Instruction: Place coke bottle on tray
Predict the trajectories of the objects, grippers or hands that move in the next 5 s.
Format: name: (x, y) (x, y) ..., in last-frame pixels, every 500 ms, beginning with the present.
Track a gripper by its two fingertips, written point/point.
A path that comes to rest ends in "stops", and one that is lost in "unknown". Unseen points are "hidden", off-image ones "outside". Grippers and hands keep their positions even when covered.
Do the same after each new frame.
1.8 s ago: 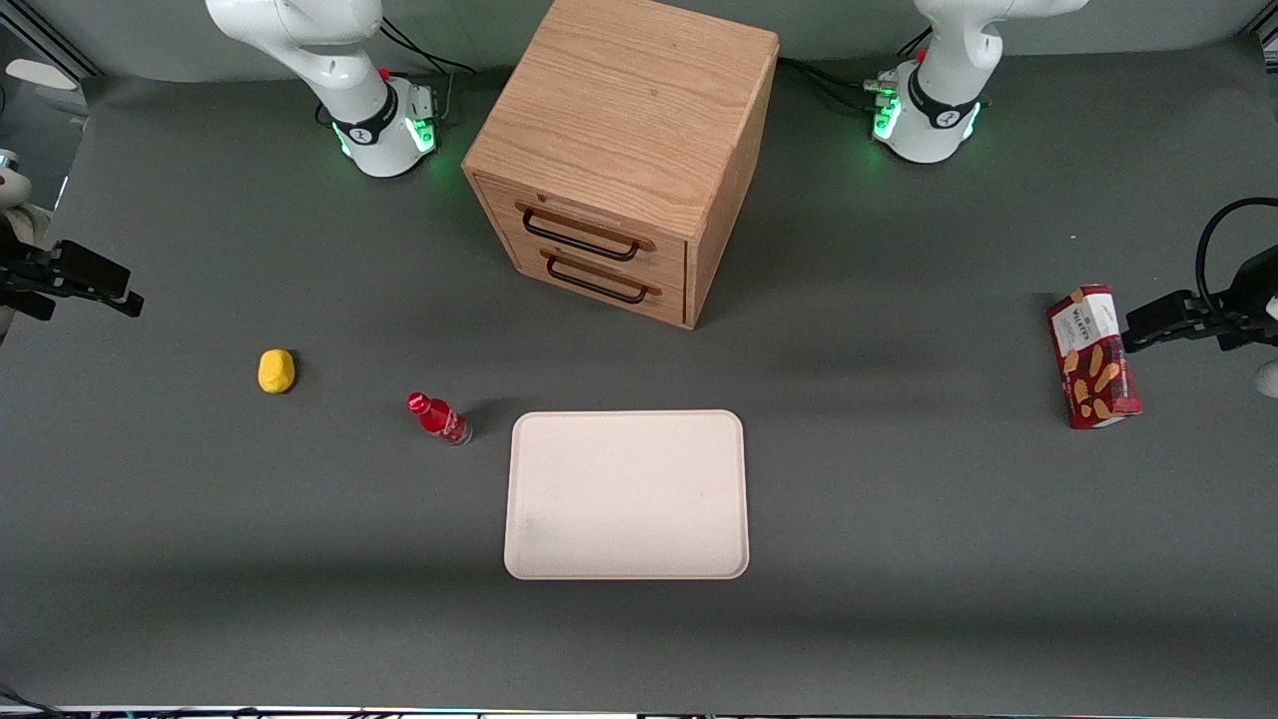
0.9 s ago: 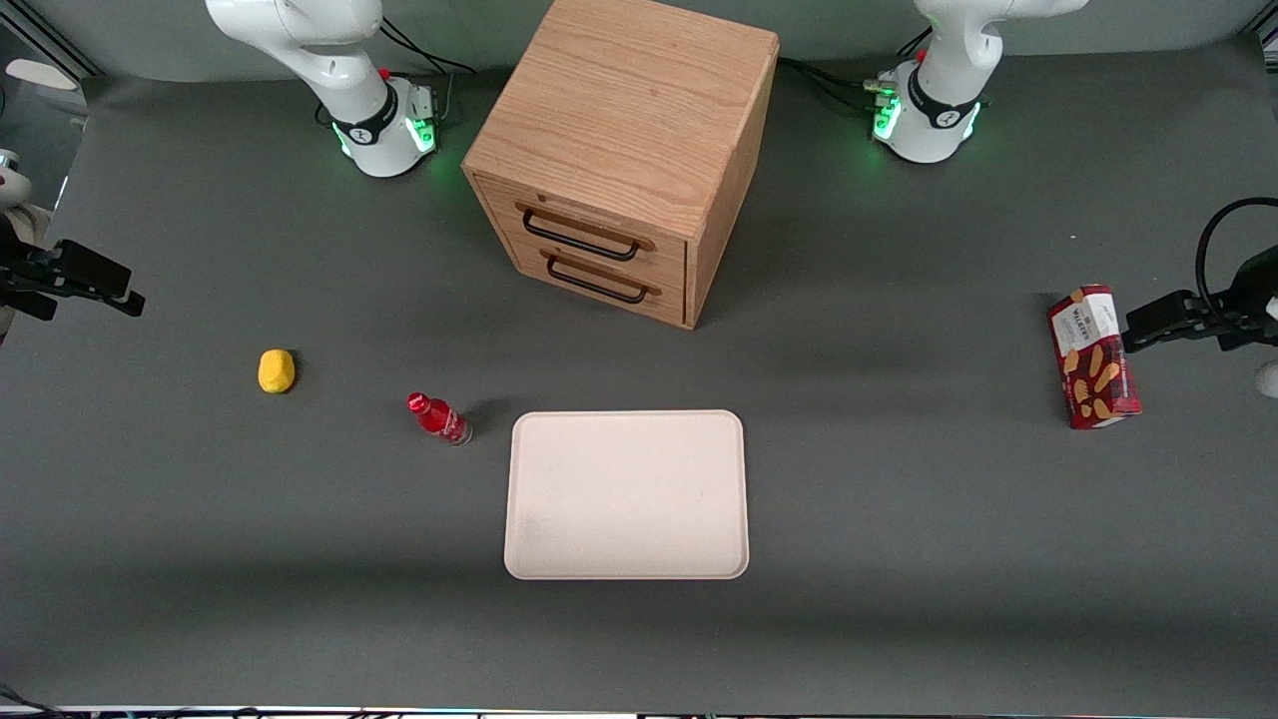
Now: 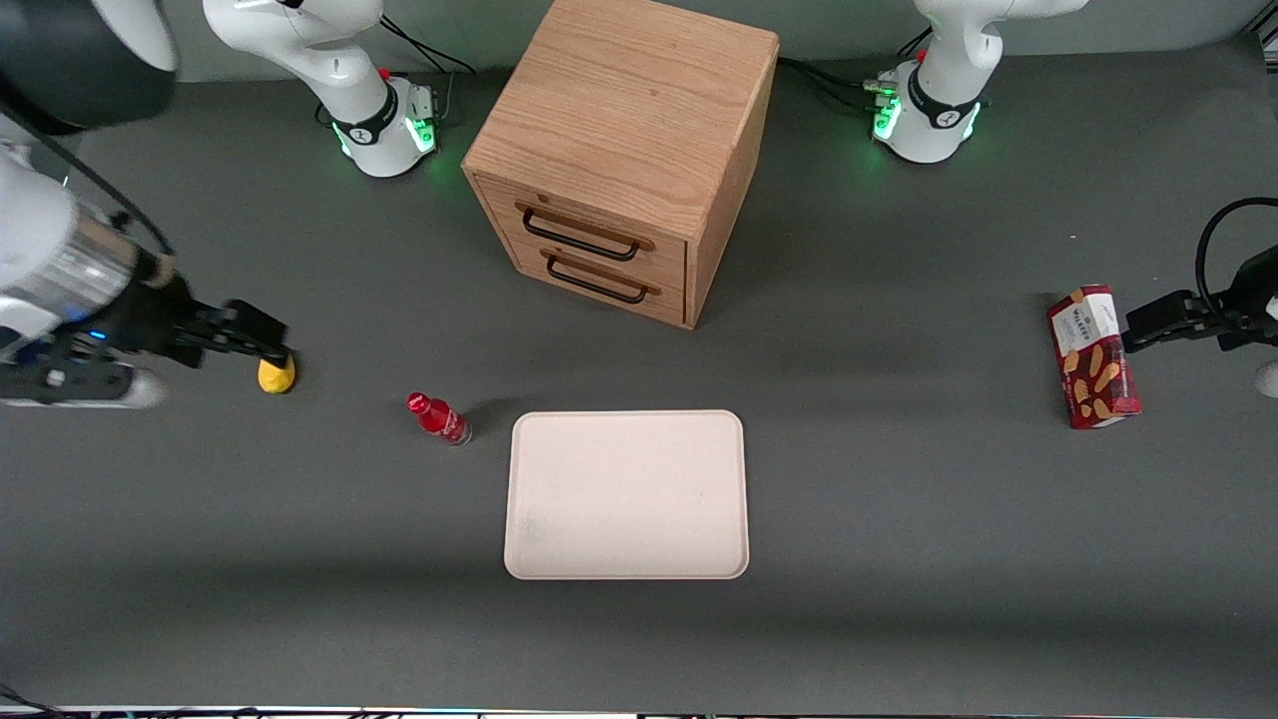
red coke bottle: (439, 419) (439, 419) (439, 419) (439, 419) (439, 419) (439, 419) (439, 419) (439, 419) (425, 405) (400, 380) (416, 387)
gripper: (205, 360)/(285, 360) (345, 366)/(421, 368) (308, 373)/(388, 373) (363, 416)/(434, 415) (377, 436)/(442, 432) (391, 425)/(451, 420) (388, 420)/(446, 417) (405, 412)/(436, 410) (411, 409)/(431, 408) (363, 373)/(385, 373) (296, 305)/(321, 304)

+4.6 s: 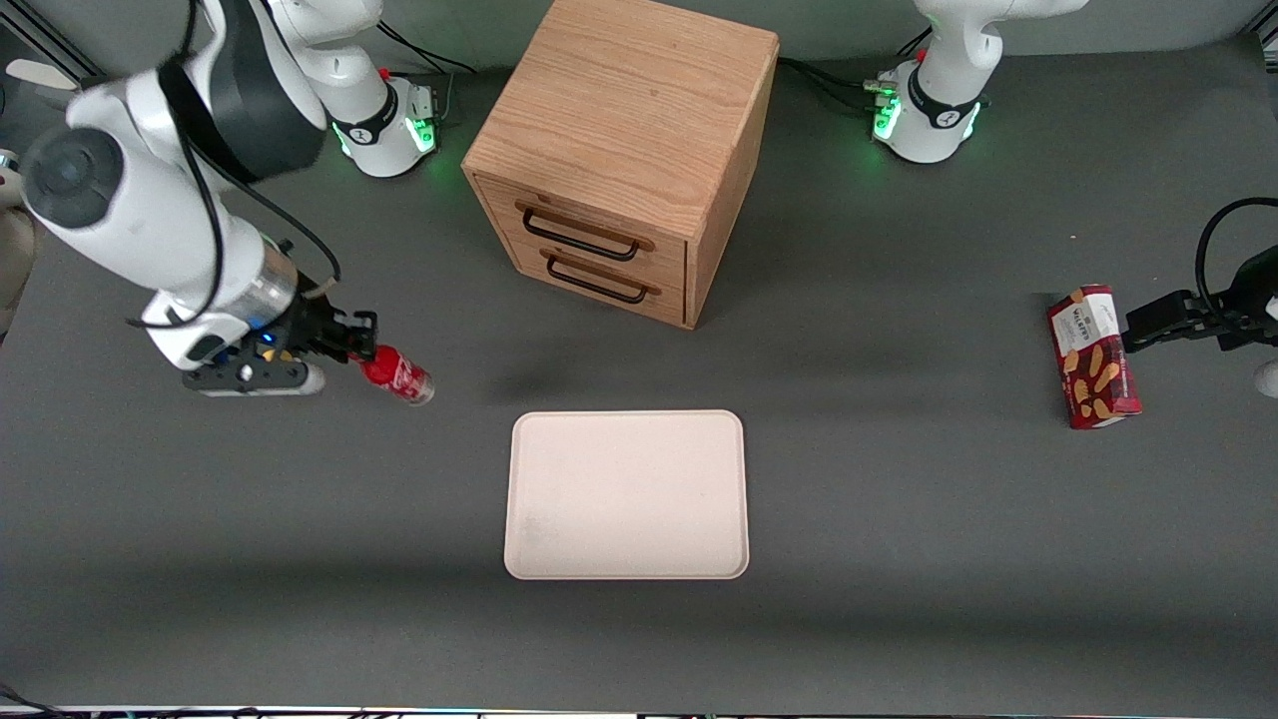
red coke bottle: (393, 373) (424, 393) (454, 412) (484, 431) (500, 472) (519, 505) (527, 509) (526, 501) stops
gripper: (347, 353)/(369, 352) (283, 302)/(308, 301) (354, 396)/(378, 396) (442, 423)/(465, 426) (458, 460)/(480, 466) (485, 496)/(505, 501) (499, 503)/(519, 508) (495, 494)/(515, 499) (484, 487)/(522, 497) (381, 385)/(455, 402) (201, 316)/(283, 324)

